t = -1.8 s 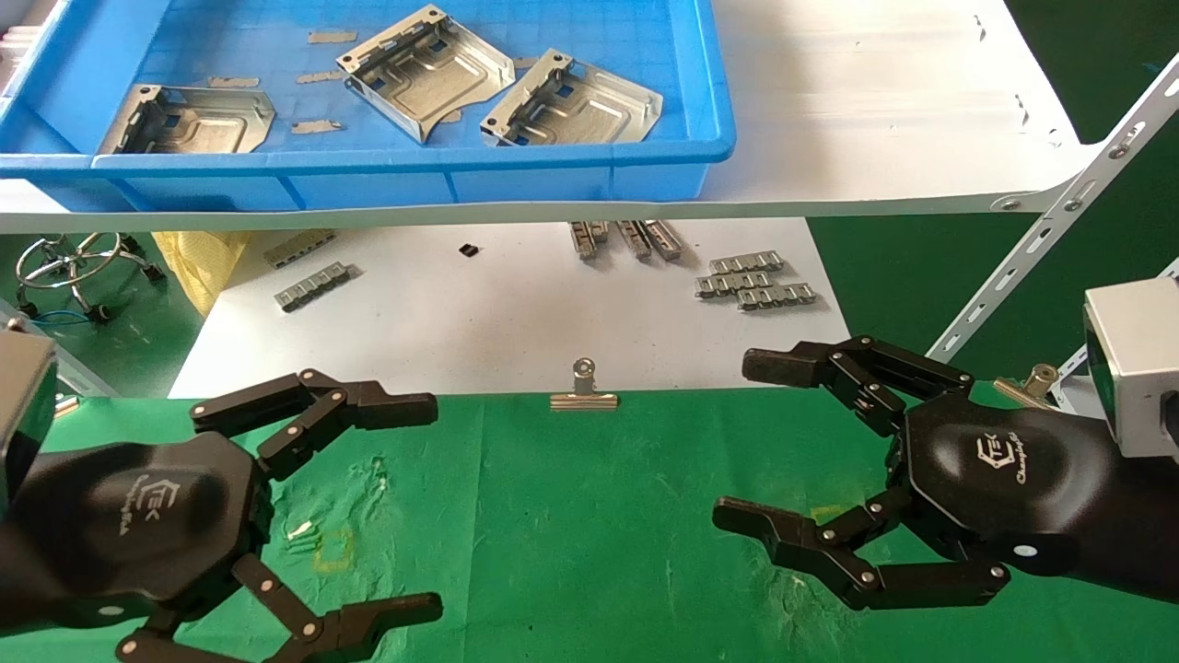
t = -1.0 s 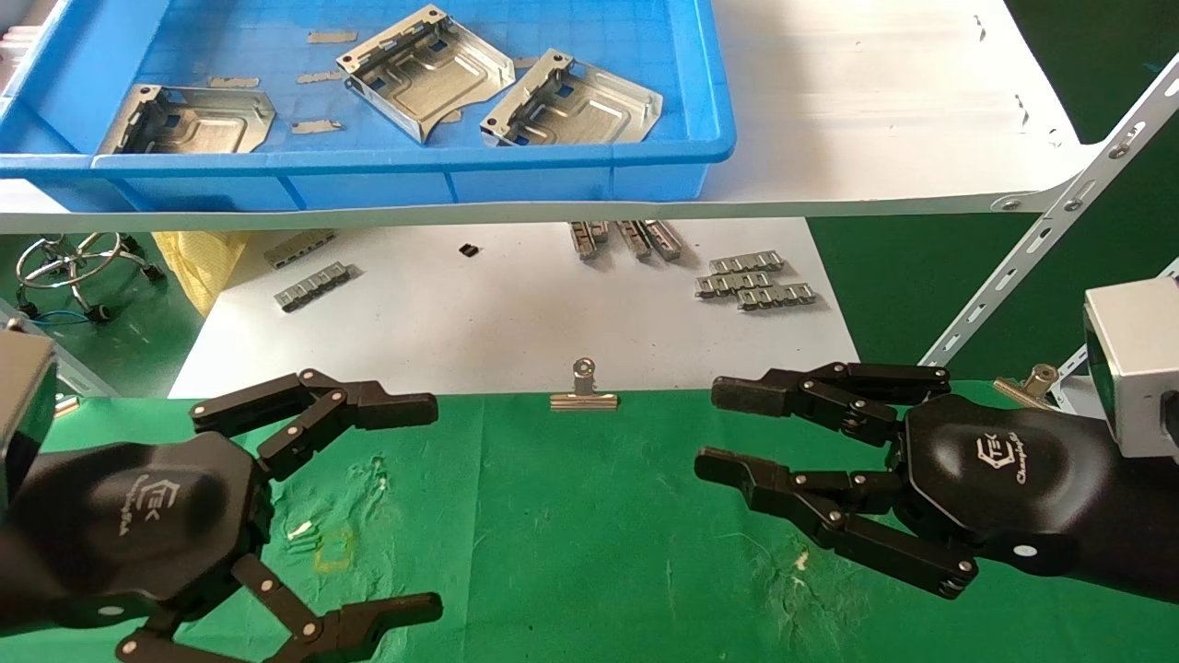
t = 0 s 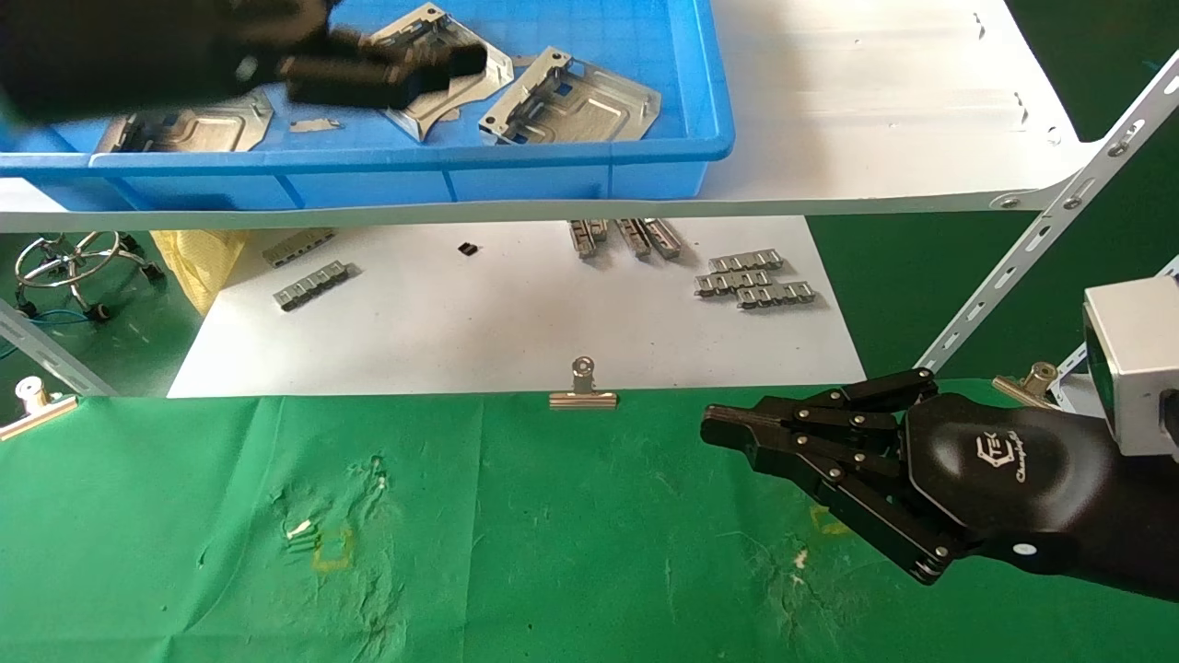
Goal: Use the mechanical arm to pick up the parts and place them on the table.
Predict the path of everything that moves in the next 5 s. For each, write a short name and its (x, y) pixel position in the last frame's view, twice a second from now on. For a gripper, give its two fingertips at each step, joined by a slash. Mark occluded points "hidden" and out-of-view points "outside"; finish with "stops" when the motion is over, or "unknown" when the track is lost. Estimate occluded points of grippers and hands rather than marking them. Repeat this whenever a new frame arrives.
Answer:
stamped metal bracket: (426, 72) (426, 72) (423, 73) (418, 75) (413, 78) (412, 81) (413, 83) (413, 83) (414, 83) (411, 76) (416, 4)
robot's left gripper: (468, 35)/outside (441, 46)/outside (435, 73)/(380, 28) (417, 49)/(381, 21) outside outside (394, 18)/(385, 5) (391, 21)/outside (384, 59)/(358, 26) (370, 59)/(359, 46) outside
robot's right gripper: (704, 420)/(705, 412) (704, 420)/(705, 412) (704, 420)/(705, 412) (704, 426)/(707, 407) (706, 454)/(716, 384) (719, 489)/(735, 361) (728, 505)/(746, 353) stops

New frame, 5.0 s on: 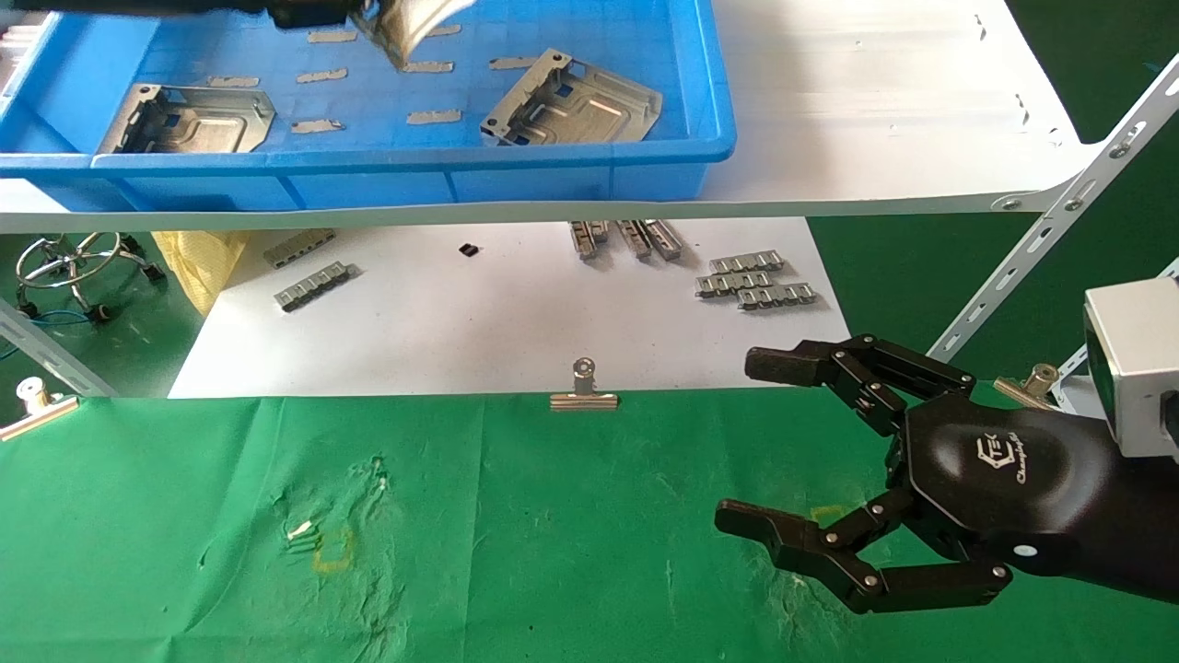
stamped metal bracket: (416, 4) (400, 7) (362, 221) (323, 435) (313, 547) (331, 524) stops
robot's left gripper: outside outside (354, 85)/(350, 69) (333, 430)/(334, 417) (300, 471)/(301, 461) (312, 478)/(313, 468) (331, 495)/(331, 467) (377, 509)/(372, 437) (382, 521)/(376, 423) (411, 530)/(405, 419) (431, 542)/(425, 416)

